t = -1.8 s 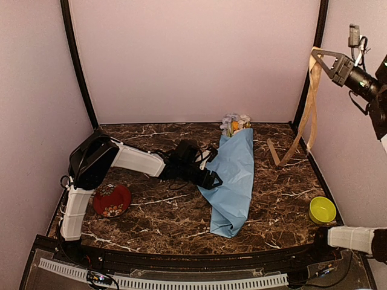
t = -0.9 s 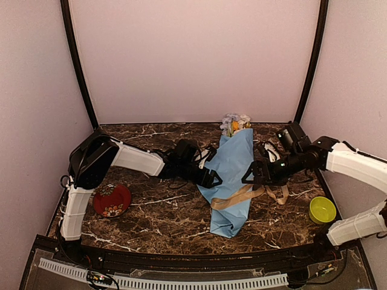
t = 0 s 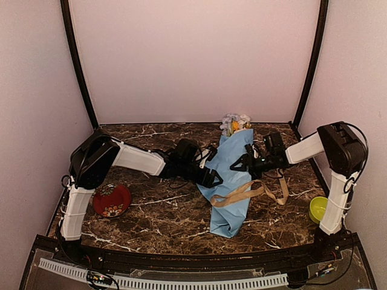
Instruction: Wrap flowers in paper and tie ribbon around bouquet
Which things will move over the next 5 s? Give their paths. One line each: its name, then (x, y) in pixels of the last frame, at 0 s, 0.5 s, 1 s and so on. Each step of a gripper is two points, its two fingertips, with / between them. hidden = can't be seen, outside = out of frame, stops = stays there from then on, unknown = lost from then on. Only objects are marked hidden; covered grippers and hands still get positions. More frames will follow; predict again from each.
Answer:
flower bouquet in blue paper: (232, 175) (229, 174) (228, 173) (227, 171) (227, 166) (227, 163) (232, 171) (234, 175) (235, 175) stops
tan ribbon: (251, 193) (249, 193) (249, 192) (251, 192) (253, 195) (245, 206) (222, 193) (212, 186) stops
robot's left gripper: (210, 179)/(222, 183) (208, 178)/(219, 184) (208, 190)/(218, 197) (211, 202)/(212, 203) (225, 219)/(225, 219) (197, 231)/(197, 232) (165, 186)/(165, 187) (159, 157)/(167, 166) (199, 187)/(201, 198) (211, 175)/(214, 189) (202, 193)/(203, 204)
robot's right gripper: (231, 168)/(237, 175) (231, 172)/(231, 173) (232, 172)/(232, 172) (231, 171)/(231, 171) (229, 161)/(229, 161) (231, 158)/(231, 158) (236, 165)/(236, 165) (238, 168)/(238, 168) (238, 168)/(238, 168) (239, 172)/(239, 172) (239, 171)/(239, 171)

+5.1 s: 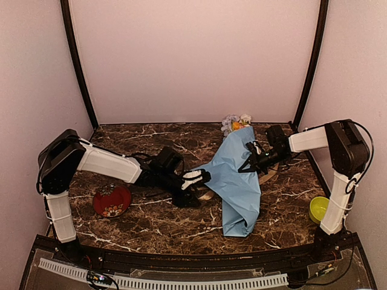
tan ribbon: (213, 187) (213, 187) (208, 185) (204, 182) (211, 179) stops
robot's left gripper: (198, 193)/(200, 205) (198, 196)/(199, 203) (197, 205)/(197, 205) (169, 144)/(169, 145) (152, 140)/(157, 140) (149, 153)/(165, 152) (195, 164)/(210, 168) (206, 182)/(220, 190) (212, 189)/(225, 202) (214, 190)/(226, 203) (208, 183)/(220, 195)
robot's right gripper: (239, 171)/(239, 171) (239, 172)/(239, 172) (239, 172)/(239, 172) (239, 172)/(239, 172) (238, 172)/(238, 172) (238, 173)/(238, 173) (238, 174)/(238, 174) (236, 173)/(243, 179) (249, 166)/(260, 171) (234, 172)/(243, 174) (231, 191)/(237, 192)

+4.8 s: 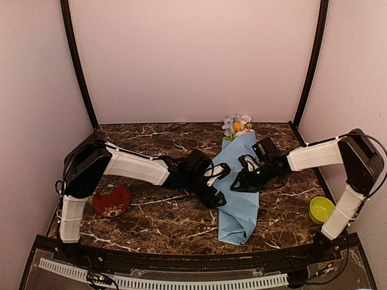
tan ribbon: (209, 180) (209, 180) (209, 180) (214, 179) (226, 172) (230, 174) (232, 176) (232, 175) (238, 170) (231, 163) (228, 168)
robot's left gripper: (213, 190)/(225, 203) (156, 148)/(174, 149) (145, 169)/(155, 170) (161, 154)/(161, 154) (227, 125)/(228, 125) (232, 173)/(232, 174) (229, 176)/(229, 176) (228, 176)/(229, 176) (228, 177)/(228, 177) (227, 177)/(228, 177) (224, 177)/(224, 177)
robot's right gripper: (231, 188)/(237, 190) (231, 191)/(237, 192) (232, 191)/(237, 192) (232, 191)/(237, 192) (231, 191)/(237, 192) (232, 184)/(237, 186) (267, 142)/(280, 149) (270, 162)/(279, 164) (290, 145)/(291, 145) (240, 123)/(241, 123) (223, 152)/(223, 152)

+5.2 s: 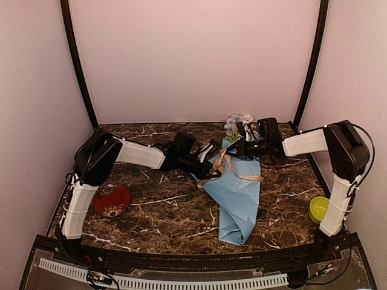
robot's left gripper: (221, 175)/(221, 175) (230, 168)/(230, 168) (231, 158)/(231, 159) (230, 155)/(230, 155) (230, 156)/(231, 156) (231, 155)/(231, 156) (232, 153)/(232, 154) (229, 154)/(229, 154) (230, 154)/(230, 155) stops
robot's right gripper: (224, 152)/(224, 152) (220, 160)/(220, 160) (219, 154)/(224, 158) (235, 146)/(240, 149) (236, 155)/(242, 155) (230, 161)/(235, 160) (228, 154)/(229, 154) (233, 157)/(234, 157) (232, 160)/(236, 157) (229, 159)/(232, 158) (230, 157)/(231, 156)

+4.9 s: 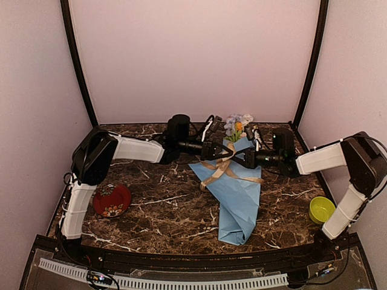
robot's left gripper: (232, 154)/(232, 155) (226, 149)/(228, 155) (219, 152)/(224, 164) (221, 161)/(223, 166) (219, 168)/(219, 168) (223, 155)/(223, 156) (223, 156)/(223, 156) (223, 157)/(223, 157) (223, 156)/(223, 156) (223, 154)/(223, 154) (223, 152)/(224, 153)
robot's right gripper: (230, 157)/(231, 156) (238, 158)/(238, 158) (239, 160)/(239, 160) (240, 162)/(240, 162) (237, 148)/(237, 148) (230, 165)/(231, 165) (234, 173)/(242, 172) (237, 169)/(245, 168) (234, 183)/(235, 183) (234, 187)/(237, 187) (238, 173)/(243, 172)

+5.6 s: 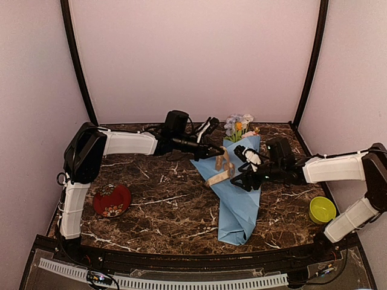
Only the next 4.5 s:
tan ribbon: (227, 173) (227, 173) (227, 173) (227, 173) (229, 175) (230, 177) (234, 180) stops
robot's left gripper: (223, 153)/(223, 153) (223, 153)/(223, 154) (223, 154)/(223, 154) (220, 162)/(220, 162) (215, 161)/(215, 161) (219, 176)/(220, 177) (214, 179)/(214, 180) stops
robot's right gripper: (231, 182)/(238, 170) (226, 180)/(231, 167) (223, 174)/(224, 172) (219, 175)/(219, 175) (223, 180)/(223, 180) (221, 177)/(221, 177) (220, 174)/(222, 175) (226, 165)/(231, 165) (225, 184)/(229, 183) (222, 187)/(226, 186)

